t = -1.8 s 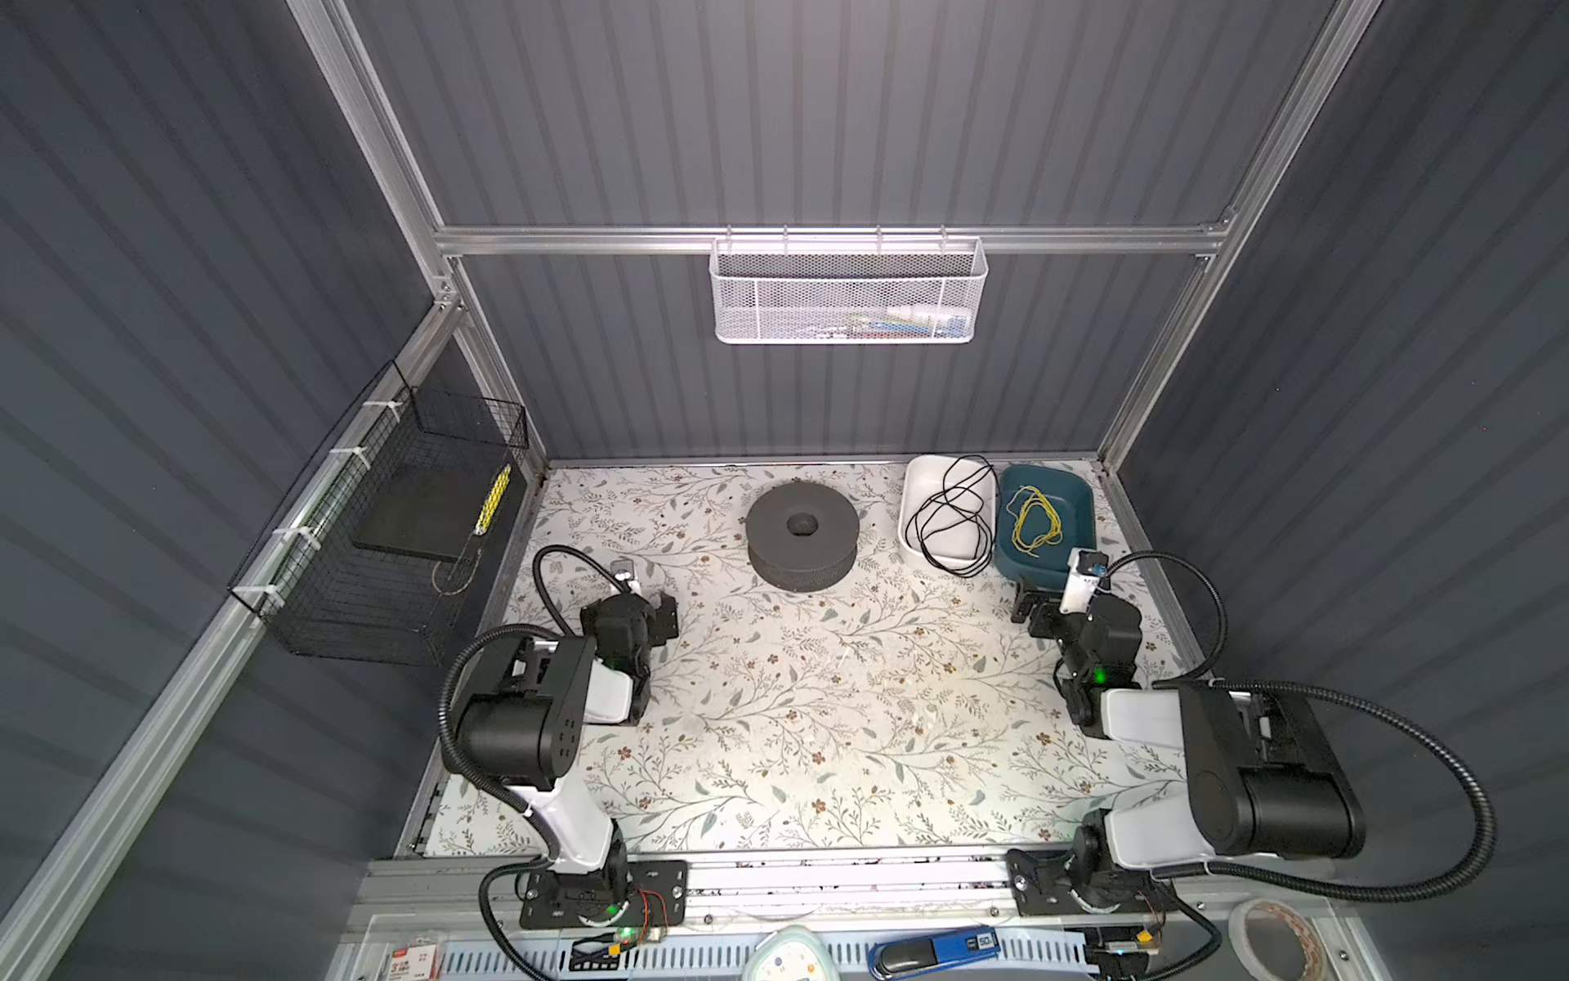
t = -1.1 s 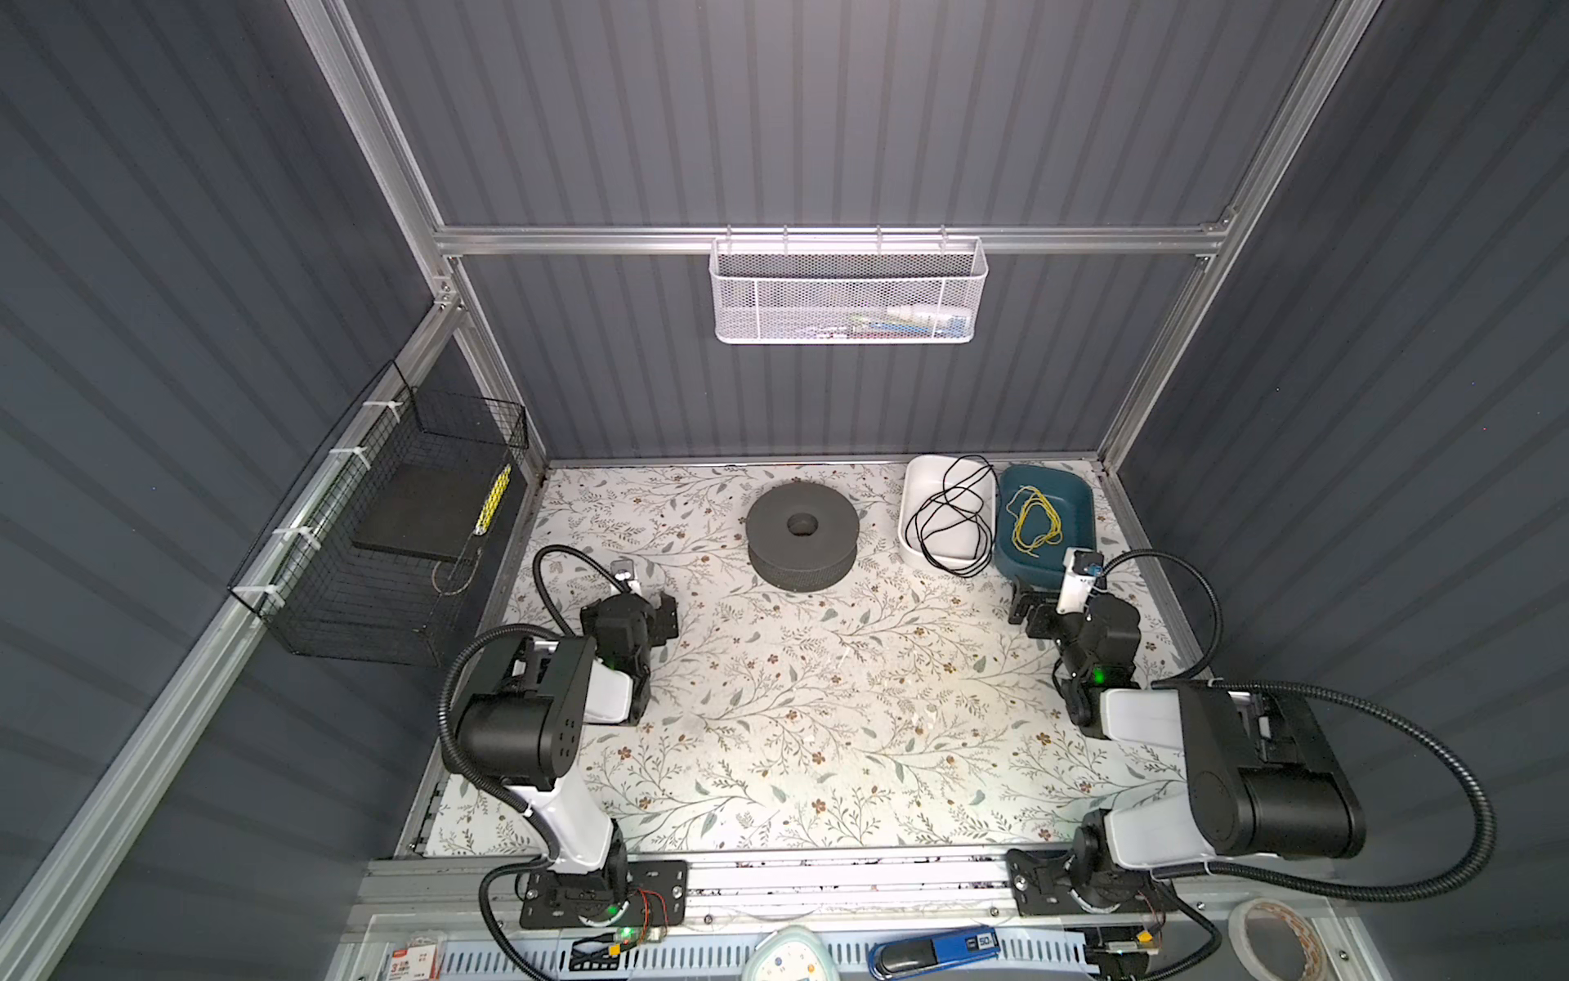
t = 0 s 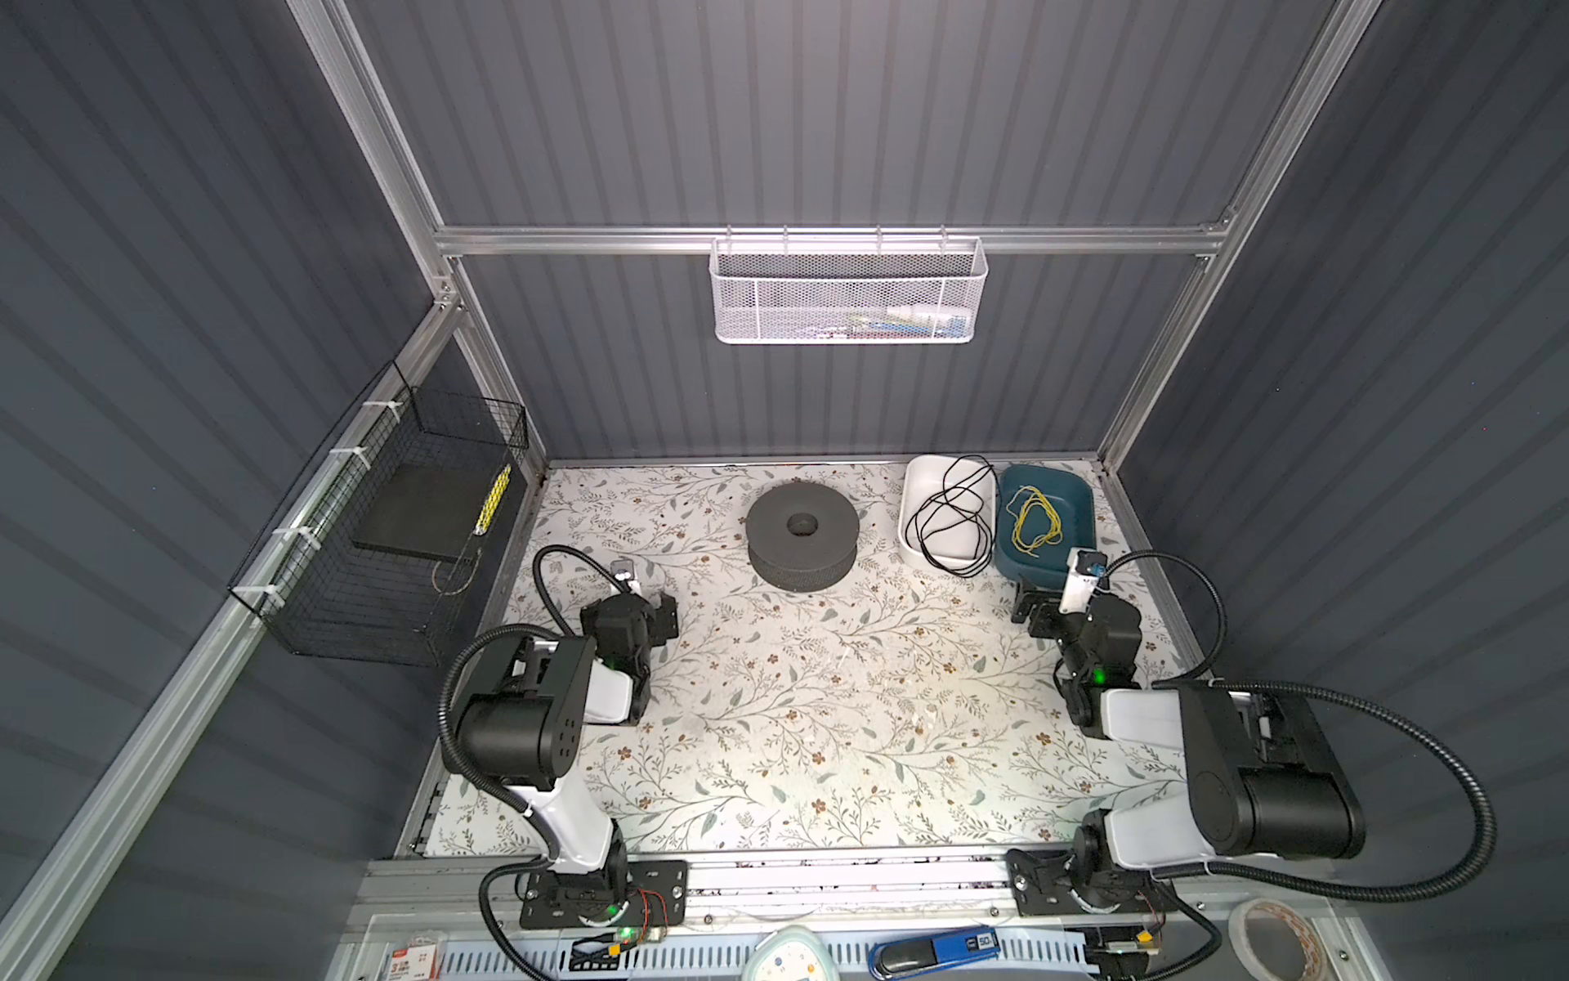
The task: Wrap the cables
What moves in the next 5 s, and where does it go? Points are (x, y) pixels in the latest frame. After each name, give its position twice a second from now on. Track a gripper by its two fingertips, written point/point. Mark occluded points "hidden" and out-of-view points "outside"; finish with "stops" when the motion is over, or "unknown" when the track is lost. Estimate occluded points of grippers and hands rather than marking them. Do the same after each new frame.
dark grey spool: (802, 535) (802, 535) (802, 535) (802, 535) (802, 535) (802, 535) (802, 535) (798, 533) (793, 530) (800, 564) (813, 609)
left gripper: (630, 591)/(672, 596) (638, 574)/(666, 599) (645, 569)/(659, 611) (645, 596)/(662, 633) (684, 594)/(686, 627) (713, 579)/(712, 616) (721, 566)/(714, 605) (717, 562)/(704, 601) (712, 566)/(701, 603) stops
right gripper: (1017, 589)/(1054, 594) (1010, 586)/(1024, 569) (1000, 601)/(988, 564) (1000, 628)/(983, 589) (919, 597)/(901, 564) (867, 576)/(852, 546) (846, 560)/(829, 532) (839, 559)/(824, 536) (836, 553)/(820, 529) (848, 587)/(831, 561) (865, 635)/(848, 608)

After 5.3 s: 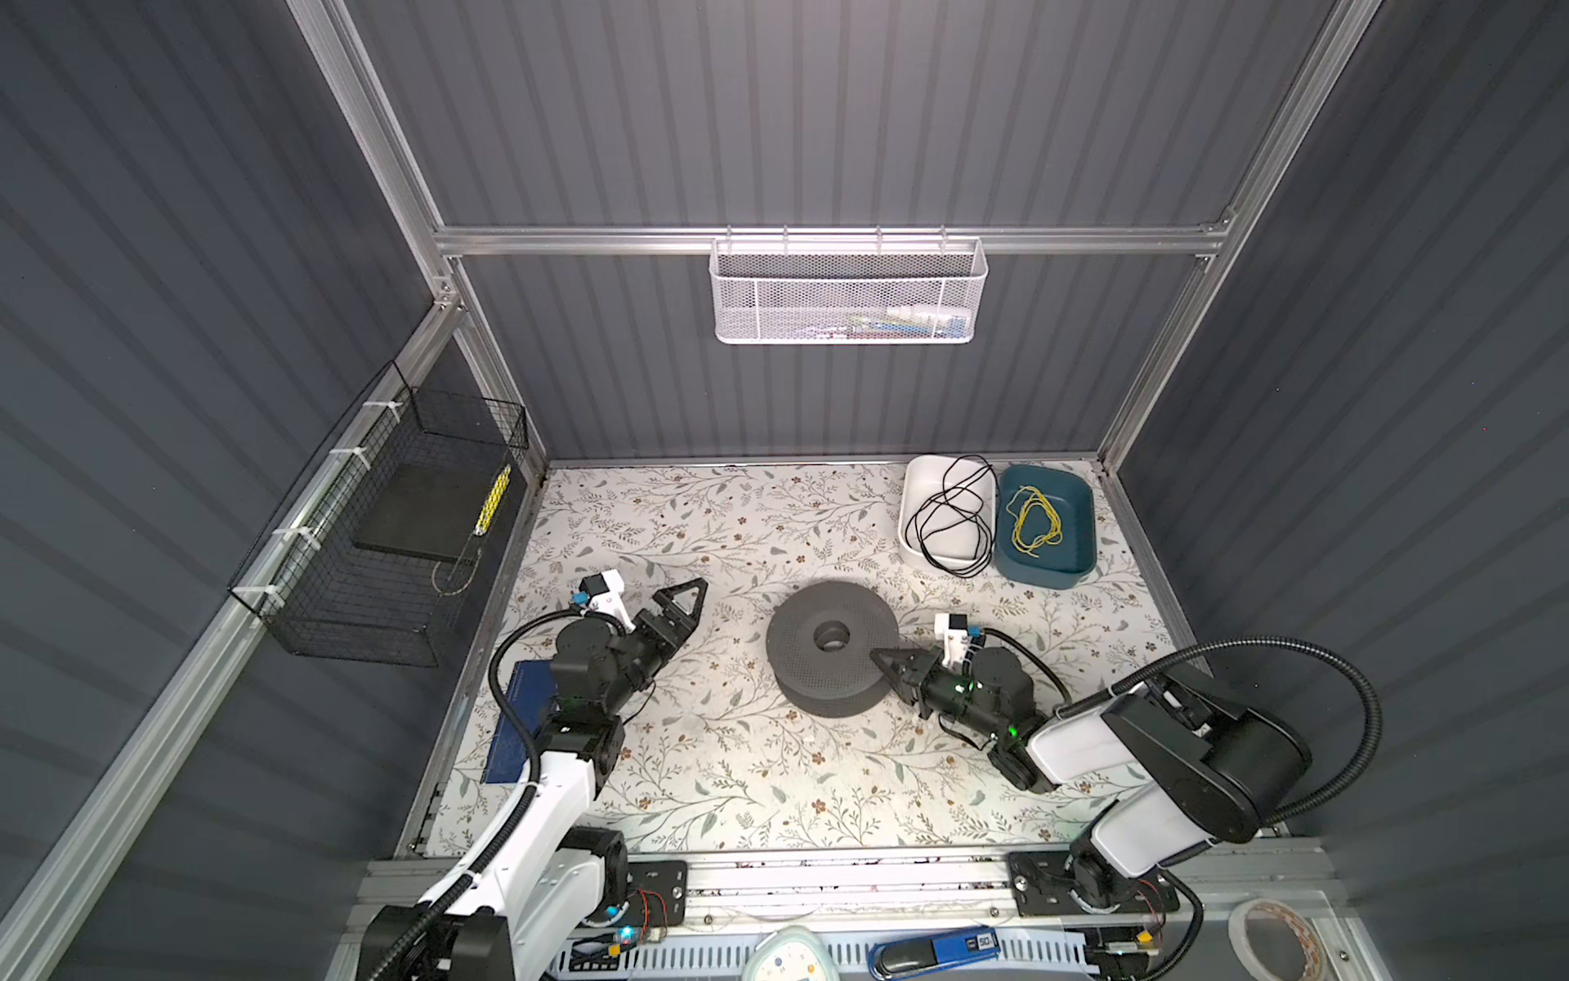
black cable: (951, 517) (951, 517) (951, 517) (951, 517) (951, 517) (954, 520) (954, 510) (948, 482) (941, 446) (910, 441) (762, 562)
right gripper: (887, 679)/(870, 652) (914, 696)/(895, 664) (924, 638)/(910, 605) (924, 540)/(919, 510) (922, 537)/(919, 513) (927, 537)/(924, 525) (942, 500)/(942, 490) (946, 434)/(946, 424) (946, 358)/(946, 346) (907, 314)/(905, 302) (765, 488)/(765, 478)

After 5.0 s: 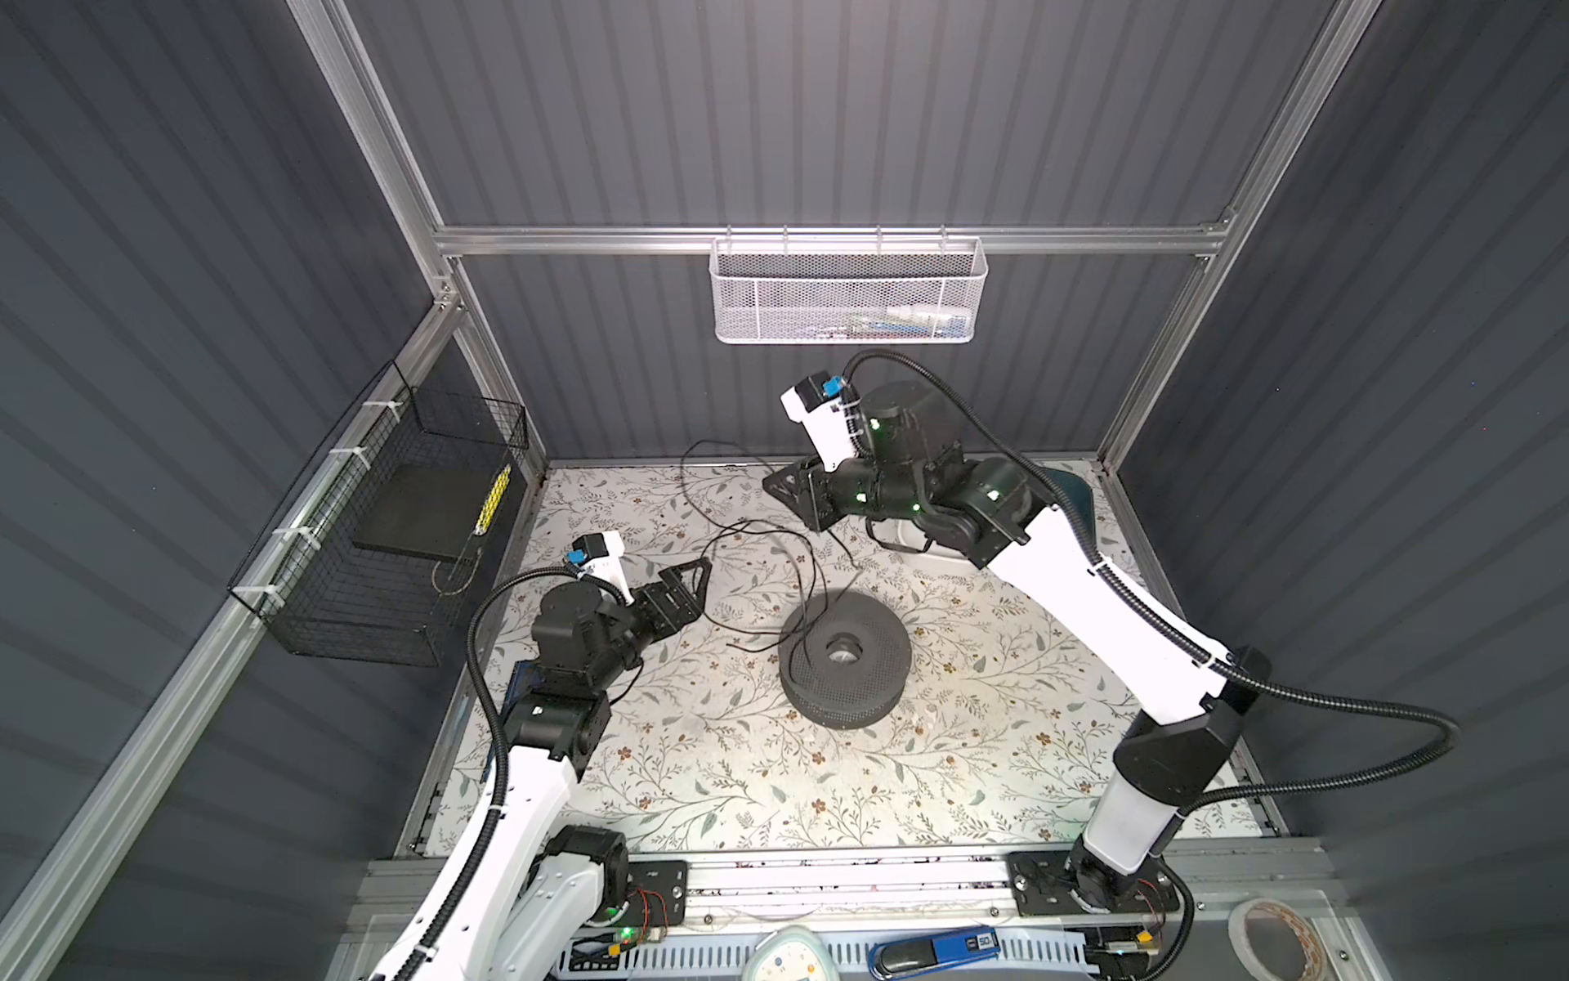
black cable: (762, 562) (718, 632) (686, 651) stops
left gripper: (709, 559)/(701, 608) (711, 567)/(704, 610) (706, 585)/(706, 618) (690, 633)/(698, 658) (682, 638)/(686, 661) (672, 612)/(676, 632) (676, 587)/(681, 612) (664, 611)/(667, 634) (656, 624)/(660, 646) (641, 597)/(647, 622) (647, 645)/(650, 662)
right gripper: (765, 488)/(765, 478) (785, 548)/(785, 533) (803, 595)/(805, 578) (806, 614)/(811, 597) (812, 623)/(815, 607) (816, 624)/(818, 609) (814, 621)/(817, 606) (822, 627)/(825, 612) stops

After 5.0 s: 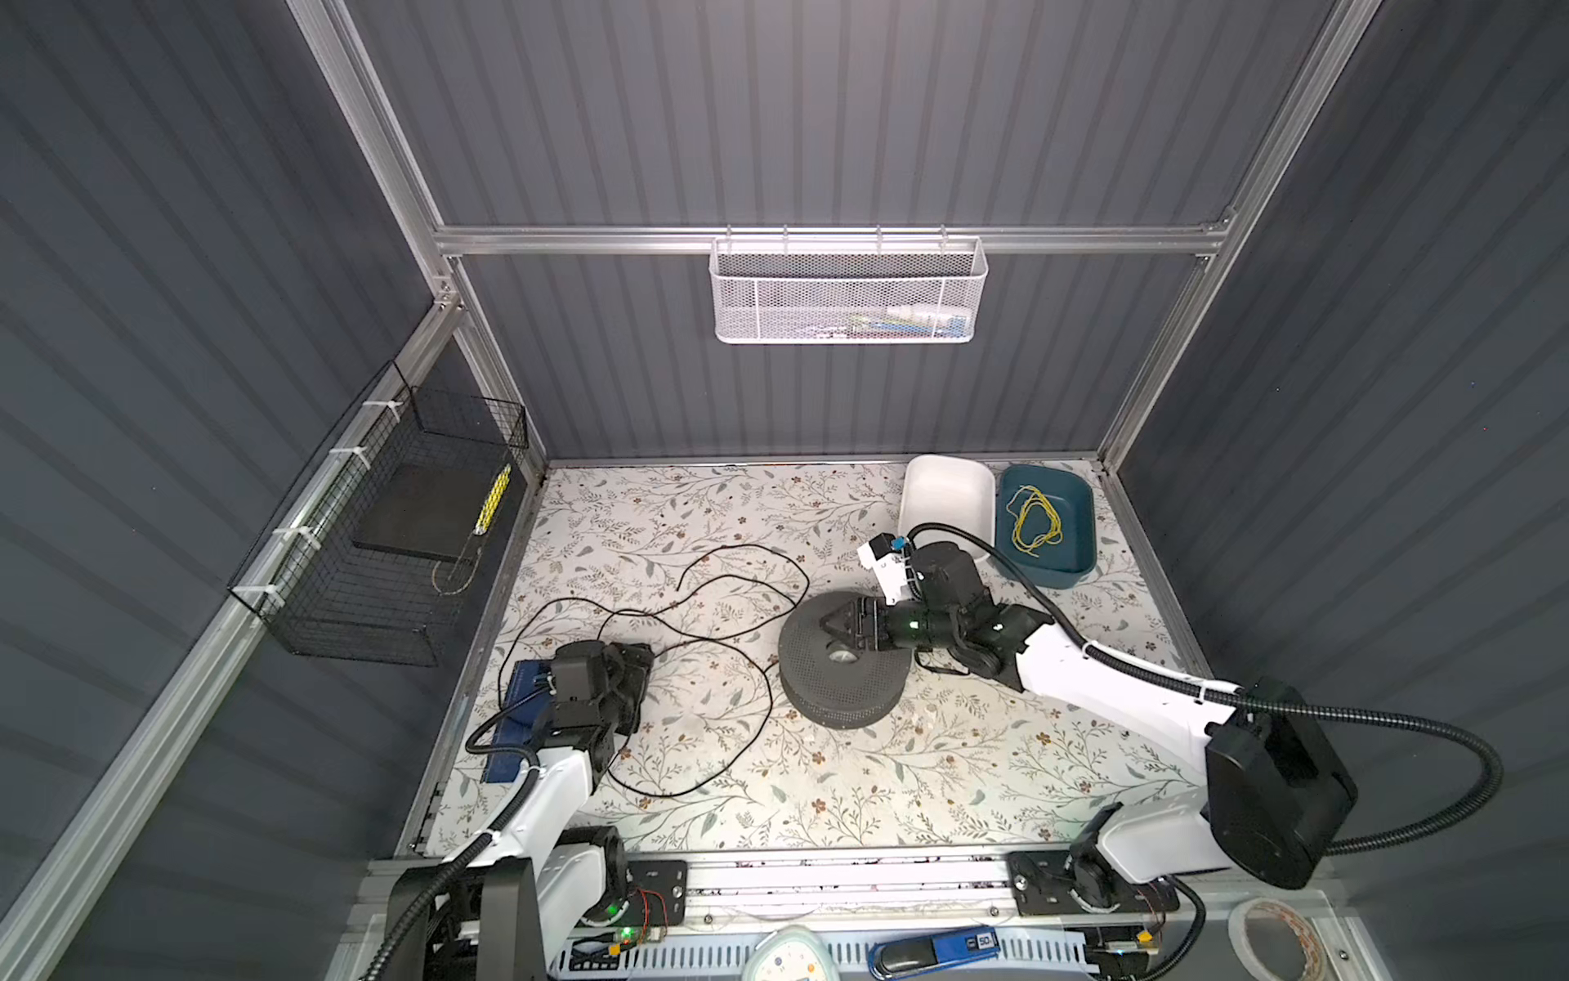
black cable: (679, 652) (679, 652) (677, 650) (705, 617) (729, 590) (730, 575) (732, 525) (741, 500) (715, 520) (713, 530) (715, 516)
left gripper: (647, 645)/(650, 662) (647, 640)/(652, 657) (637, 616)/(642, 625) (723, 530)/(727, 540) (791, 463)/(794, 472) (771, 450)/(774, 460) (696, 369)/(701, 380) (679, 339)/(684, 351) (663, 316)/(668, 328) (676, 334)/(681, 343) (654, 323)/(659, 334)
right gripper: (824, 630)/(826, 616) (824, 630)/(826, 616) (824, 630)/(826, 616) (825, 607)/(822, 588) (826, 578)/(819, 558) (827, 529)/(823, 516) (853, 479)/(853, 468) (912, 407)/(911, 387) (928, 453)/(924, 420) (824, 601)/(816, 582) (808, 541)/(802, 521)

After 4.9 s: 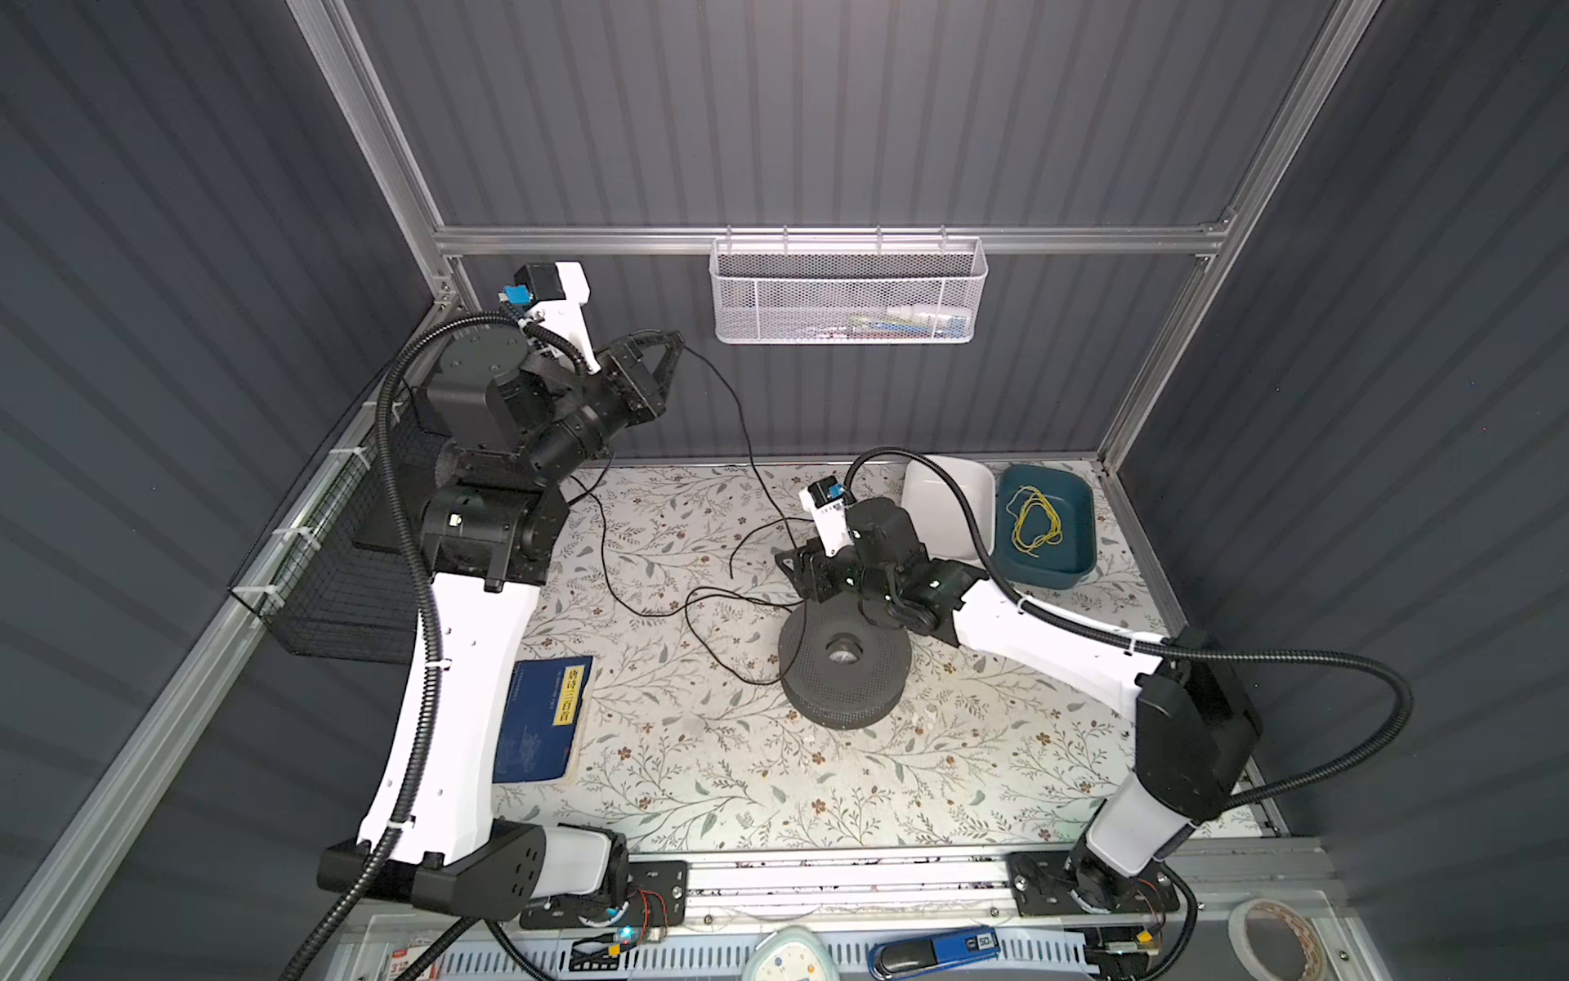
black cable: (711, 530) (733, 464) (753, 417) (789, 446) (667, 554) (668, 558) (669, 562) (671, 560) (694, 546) (772, 518) (793, 524)
left gripper: (674, 334)/(679, 343) (574, 282)/(579, 294) (512, 245)/(517, 258) (478, 282)/(485, 292) (503, 316)/(510, 326) (519, 345)/(525, 355) (534, 368)/(539, 378) (545, 370)/(550, 380) (582, 381)/(586, 391) (698, 435)/(698, 445) (744, 454)/(744, 464)
right gripper: (784, 574)/(777, 554) (900, 407)/(902, 390) (973, 346)/(983, 311) (1118, 348)/(1130, 314) (1076, 446)/(1084, 410) (944, 504)/(953, 471) (839, 554)/(848, 527) (841, 565)/(846, 549) (863, 511)/(865, 501) (963, 428)/(961, 419) (1015, 410)/(1012, 398)

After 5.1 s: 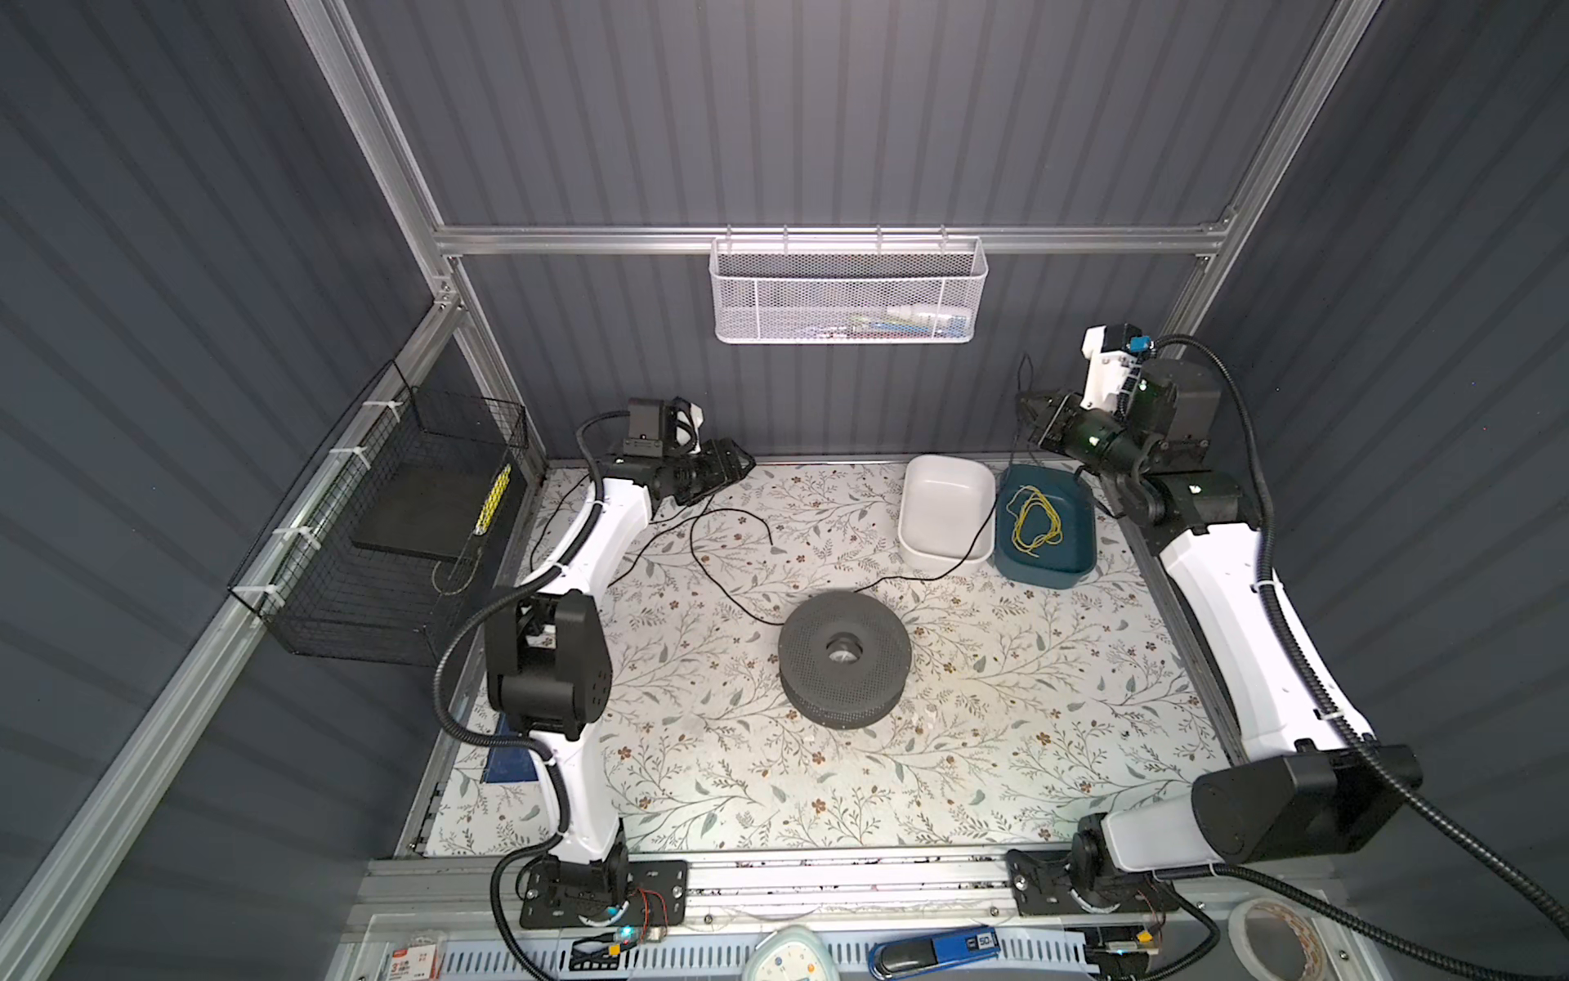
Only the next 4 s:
black cable: (794, 527) (756, 527) (742, 533) (736, 537) (730, 542) (728, 546) stops
left gripper: (750, 456)/(750, 466) (811, 450)/(832, 466) (806, 435)/(815, 454) (808, 439)/(812, 457) (822, 460)/(825, 473) (815, 476)/(814, 494) (776, 495)/(770, 528) (780, 565)/(769, 603) (791, 574)/(777, 611)
right gripper: (1022, 410)/(1020, 397) (914, 452)/(910, 442) (859, 485)/(856, 477) (834, 500)/(834, 492) (820, 520)/(819, 513) (825, 544)/(823, 537) (842, 569)/(841, 560) (860, 584)/(857, 574) (866, 587)/(863, 577)

